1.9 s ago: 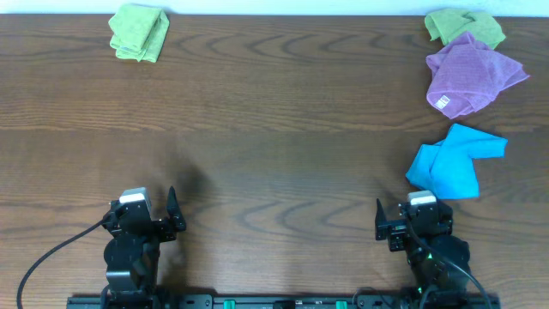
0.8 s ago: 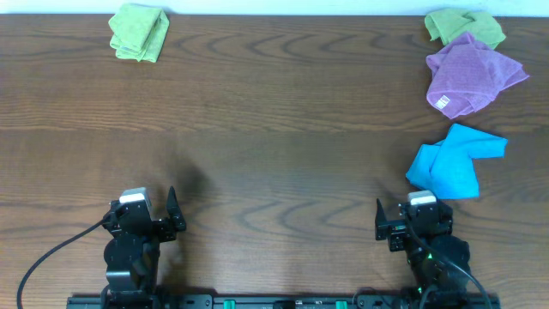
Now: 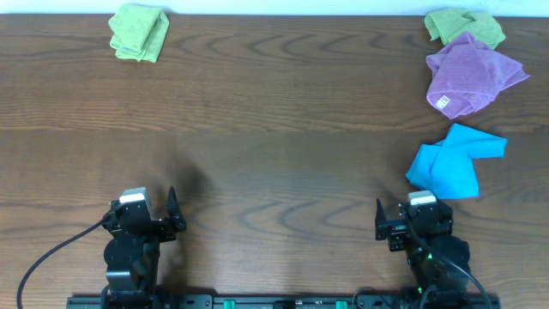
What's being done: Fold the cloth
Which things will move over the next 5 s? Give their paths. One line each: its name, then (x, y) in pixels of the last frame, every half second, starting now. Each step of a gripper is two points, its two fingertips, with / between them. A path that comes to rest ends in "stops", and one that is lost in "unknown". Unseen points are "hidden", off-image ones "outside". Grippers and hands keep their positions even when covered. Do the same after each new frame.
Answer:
blue cloth: (453, 161) (453, 161) (453, 161) (453, 161) (453, 161) (452, 159) (433, 139) (344, 98) (296, 133) (288, 144) (288, 144)
right gripper: (378, 199)/(410, 199) (378, 199)/(410, 199) (395, 180)/(431, 191) (415, 180)/(444, 179) (435, 180)/(456, 167) (448, 176)/(463, 158) (440, 144)/(447, 134) (366, 80)/(370, 75) (341, 109)/(348, 100) (317, 149)/(322, 132) (312, 158)/(317, 139)

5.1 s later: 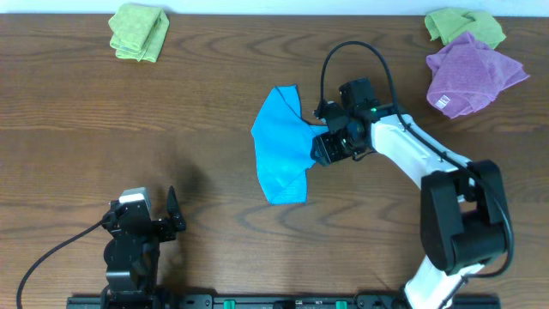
blue cloth: (288, 144) (290, 144) (319, 131) (351, 114) (313, 130) (307, 134) (307, 134) (307, 134) (308, 134) (305, 133) (287, 132)
right gripper: (312, 158)/(317, 139) (320, 151)/(319, 139) (349, 108)/(348, 97) (361, 83)/(360, 72) (262, 126)/(259, 116) (295, 136)/(285, 119) (326, 121)/(318, 102) (332, 122)/(325, 104) (337, 116)/(332, 105) (320, 116)/(316, 105) (254, 124)/(249, 115)

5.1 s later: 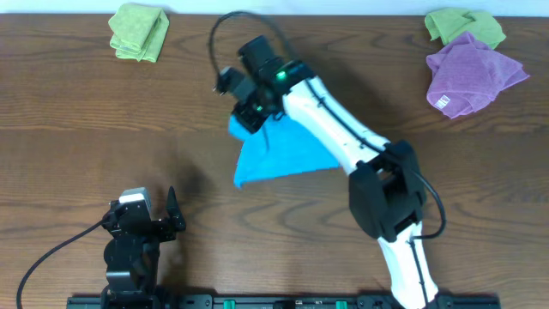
blue cloth: (284, 132) (274, 130) (274, 130) (274, 130) (274, 130) (274, 130) (274, 130) (276, 132) (282, 139) (289, 149) (289, 151)
right gripper: (241, 125)/(236, 117) (244, 142)/(229, 127) (279, 140)/(263, 123) (309, 141)/(293, 122) (321, 158)/(307, 138) (333, 175)/(321, 154) (330, 169)/(320, 150) (331, 172)/(324, 157) (335, 183)/(330, 171) (341, 194)/(336, 184) (343, 198)/(338, 188)

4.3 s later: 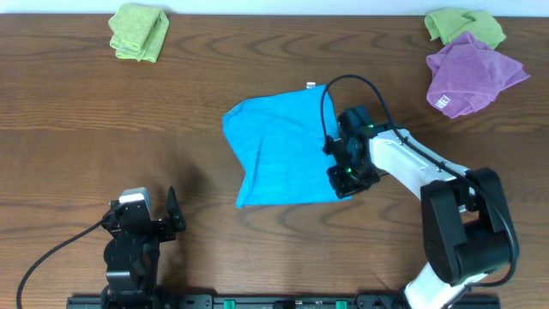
left gripper: (172, 186)/(140, 190) (174, 186)/(142, 190) (177, 186)/(144, 190) (180, 185)/(147, 190) (201, 187)/(171, 190) (223, 187)/(195, 186) (245, 186)/(220, 179) (250, 181)/(228, 174) (248, 191)/(229, 181) (251, 202)/(231, 186) (253, 203)/(232, 185)
right gripper: (340, 193)/(335, 182) (342, 197)/(337, 186) (345, 200)/(340, 190) (347, 203)/(342, 194) (334, 201)/(341, 188) (335, 189)/(347, 177) (345, 171)/(357, 161) (349, 177)/(364, 167) (338, 196)/(355, 184) (340, 203)/(357, 187) (341, 208)/(358, 191)

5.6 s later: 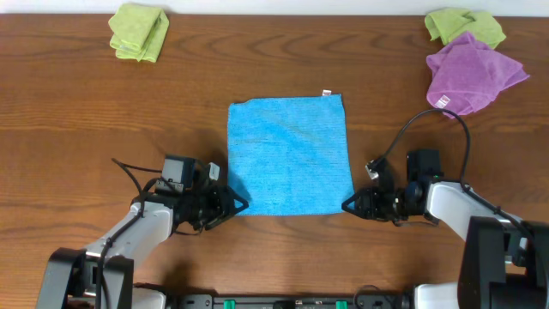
blue cloth: (289, 155) (289, 148) (289, 141) (288, 134) (288, 126) (287, 117) (287, 112) stops
left gripper: (248, 205)/(242, 199) (246, 189)/(241, 184) (245, 174)/(241, 169) (243, 157)/(239, 154) (239, 140)/(235, 136) (235, 123)/(231, 119) (234, 110)/(229, 106) (235, 100)/(230, 94) (240, 118)/(238, 105) (240, 124)/(239, 110) (240, 124)/(239, 112)
right gripper: (342, 207)/(347, 202) (343, 187)/(347, 182) (344, 167)/(348, 163) (344, 145)/(347, 142) (344, 130)/(347, 126) (343, 114)/(347, 110) (344, 103)/(347, 98) (346, 94)/(351, 88) (331, 106)/(329, 91) (331, 109)/(329, 94) (330, 119)/(328, 106)

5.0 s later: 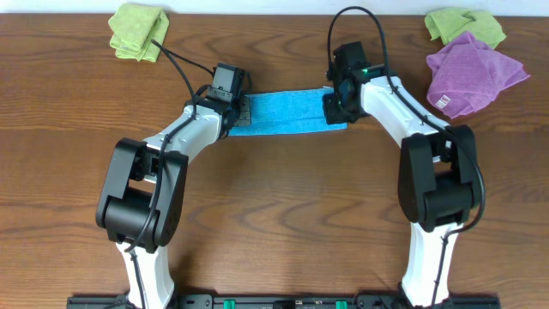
right gripper: (330, 119)/(328, 106) (333, 119)/(330, 105) (335, 119)/(333, 105) (337, 113)/(335, 99) (336, 111)/(333, 97) (338, 108)/(336, 93) (349, 100)/(355, 87) (373, 112)/(363, 100) (368, 123)/(355, 110) (353, 122)/(338, 112) (344, 122)/(335, 116)

